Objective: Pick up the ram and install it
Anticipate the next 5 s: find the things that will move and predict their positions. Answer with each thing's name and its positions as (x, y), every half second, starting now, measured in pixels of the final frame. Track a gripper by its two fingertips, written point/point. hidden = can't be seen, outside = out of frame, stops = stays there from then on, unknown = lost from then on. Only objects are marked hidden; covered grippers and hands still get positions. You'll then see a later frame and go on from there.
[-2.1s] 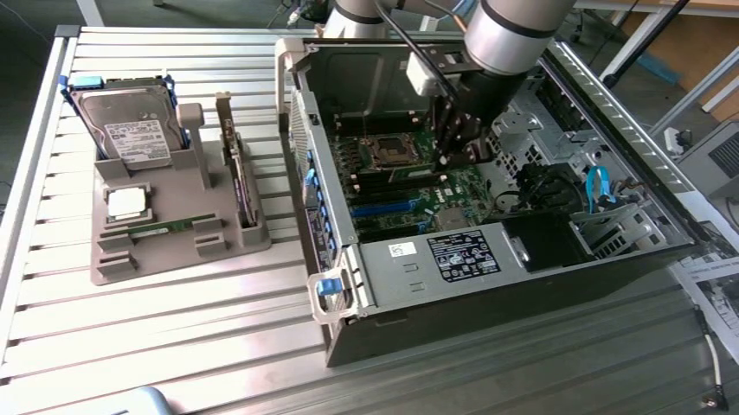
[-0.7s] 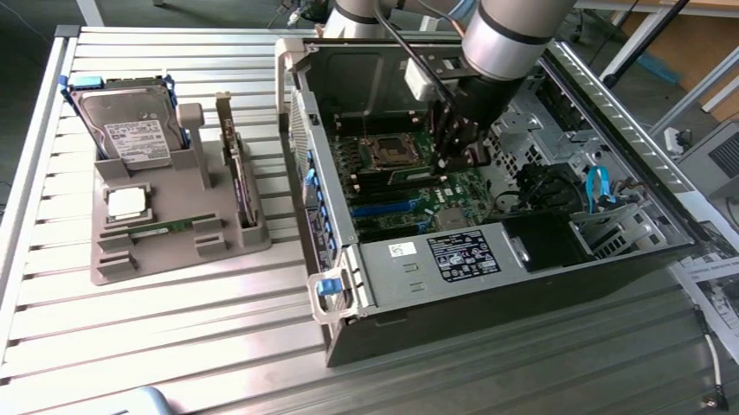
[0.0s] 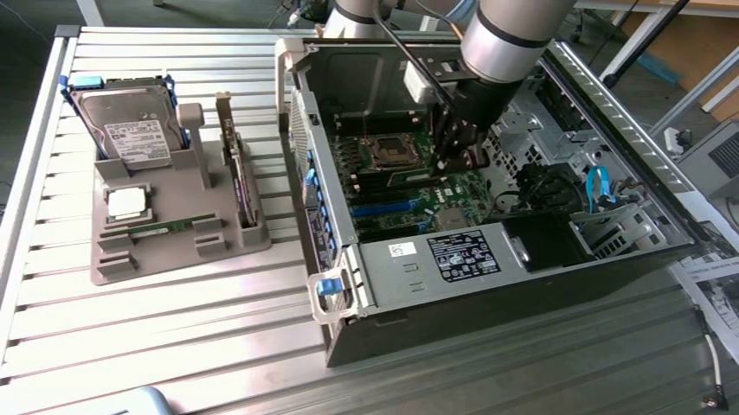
green RAM stick: (428, 175) (428, 177) (426, 177) (421, 177) (417, 176) (413, 175) (411, 175) (409, 174) (407, 174) stops
gripper: (416, 223)/(416, 225) (415, 225)/(416, 227) (414, 226)/(415, 228) (412, 227)/(412, 229) (407, 225)/(407, 227) (403, 224)/(403, 226) (400, 221)/(400, 223) stops

